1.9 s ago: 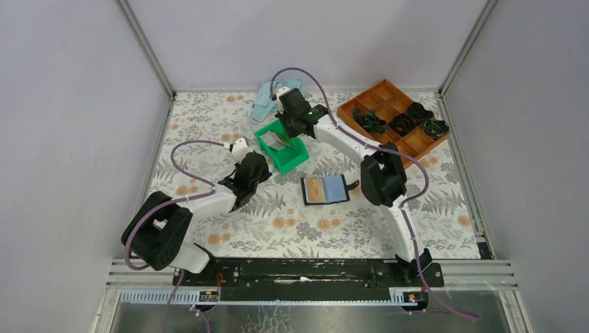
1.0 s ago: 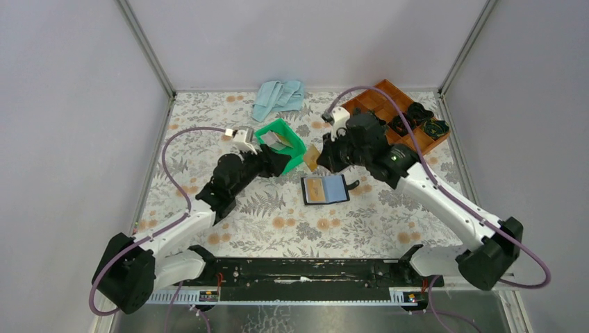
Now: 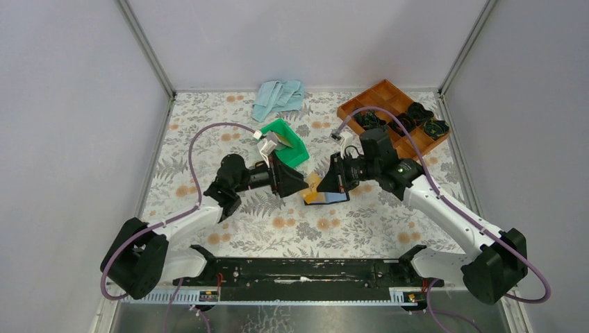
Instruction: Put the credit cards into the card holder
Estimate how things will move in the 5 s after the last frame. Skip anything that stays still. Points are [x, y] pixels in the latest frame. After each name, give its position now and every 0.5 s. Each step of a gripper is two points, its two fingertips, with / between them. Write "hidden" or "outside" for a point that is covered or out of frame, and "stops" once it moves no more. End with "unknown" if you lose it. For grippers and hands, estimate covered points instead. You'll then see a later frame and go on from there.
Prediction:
robot's left gripper: [304, 176]/[309, 184] [307, 181]/[310, 187] [309, 185]/[310, 187] [310, 184]/[310, 184] [310, 179]/[310, 179] [301, 176]/[301, 176] [311, 181]/[311, 181] [315, 190]/[315, 190] stops
robot's right gripper: [318, 188]/[318, 188] [315, 192]/[315, 192] [315, 190]/[315, 190] [317, 188]/[317, 188] [315, 183]/[319, 182] [320, 177]/[326, 176] [335, 177]/[339, 177] [344, 184]/[344, 184] stops

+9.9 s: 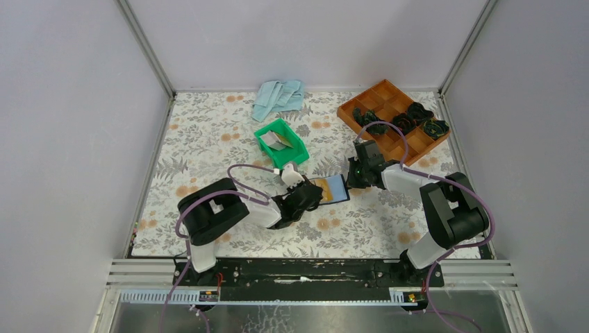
gold credit card: [323, 190] [328, 189] [330, 189] [327, 190] [327, 190] [328, 190] [329, 190] [332, 189] hidden [337, 188] [336, 188]
robot's left gripper: [320, 190]/[320, 190] [325, 189]/[325, 189] [325, 189]/[329, 188] [320, 193]/[323, 192] [318, 195]/[324, 192] [318, 194]/[324, 192] [320, 193]/[325, 191] [322, 192]/[327, 190] [324, 190]/[330, 189] stops

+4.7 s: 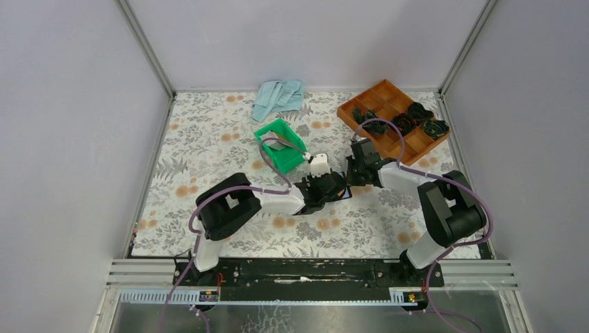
robot's left gripper: [328, 188]/[333, 188] [323, 191]/[334, 190] [320, 189]/[332, 188] [321, 189]/[321, 189] [319, 190]/[319, 190] [324, 186]/[324, 186] [317, 183]/[317, 183] [287, 166]/[303, 163] [266, 168]/[290, 163] [255, 158]/[276, 150] [252, 158]/[270, 148]
robot's right gripper: [347, 182]/[347, 182] [345, 182]/[345, 182] [344, 182]/[344, 182] [343, 182]/[343, 182] [343, 182]/[343, 182] [344, 182]/[344, 182] [344, 182]/[344, 182] [340, 154]/[348, 154] [306, 125]/[319, 121] [280, 123]/[290, 117] [276, 137]/[286, 131]

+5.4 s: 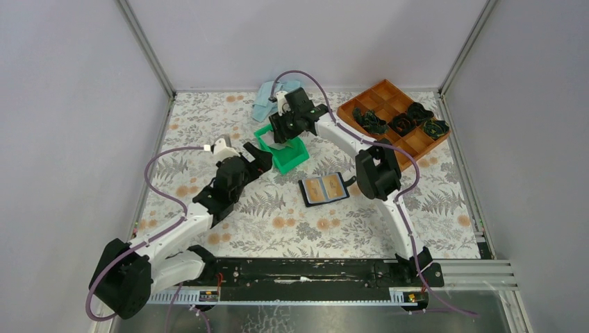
gold credit card with black stripe: hidden hidden hidden hidden hidden hidden [283, 139] [286, 138] [291, 137] [301, 137] [311, 157]
robot's left gripper: [252, 164]/[270, 154] [253, 164]/[271, 154] [254, 165]/[271, 154] [254, 165]/[272, 154] [255, 165]/[273, 154] [255, 165]/[273, 154] [255, 165]/[273, 154] [255, 164]/[273, 153] [256, 164]/[273, 153] [261, 165]/[271, 157] [285, 170]/[289, 168]
robot's right gripper: [275, 141]/[285, 135] [271, 141]/[279, 136] [276, 141]/[280, 139] [277, 140]/[279, 139] [277, 140]/[279, 138] [277, 140]/[279, 139] [279, 136]/[281, 135] [288, 132]/[288, 132] [292, 129]/[292, 129] [304, 128]/[304, 128] [321, 157]/[321, 157]

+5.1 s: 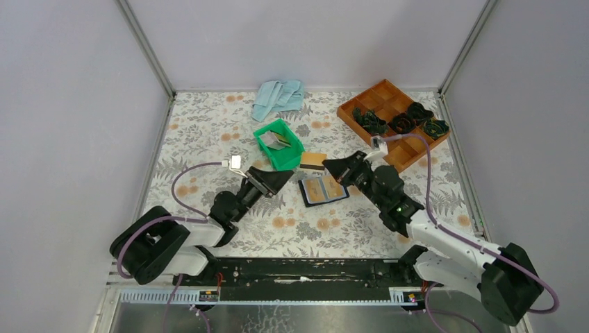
gold credit card with black stripe: [313, 162] [322, 161] [320, 160] [318, 164] [312, 161] [310, 167] [316, 181] [318, 182] stops
robot's left gripper: [289, 171]/[292, 169] [304, 171]/[307, 170] [311, 165]/[313, 164] [313, 161]/[314, 161] [310, 159]/[310, 159] [308, 162]/[308, 162] [313, 175]/[313, 175] [316, 175]/[316, 175] stops
robot's right gripper: [324, 161]/[324, 161] [334, 163]/[334, 163] [332, 163]/[332, 163] [330, 167]/[330, 167] [330, 169]/[332, 171] [335, 153]/[349, 153] [327, 166]/[336, 164] [325, 174]/[331, 172] [325, 180]/[329, 179] [324, 181]/[325, 181] [324, 181]/[324, 181]

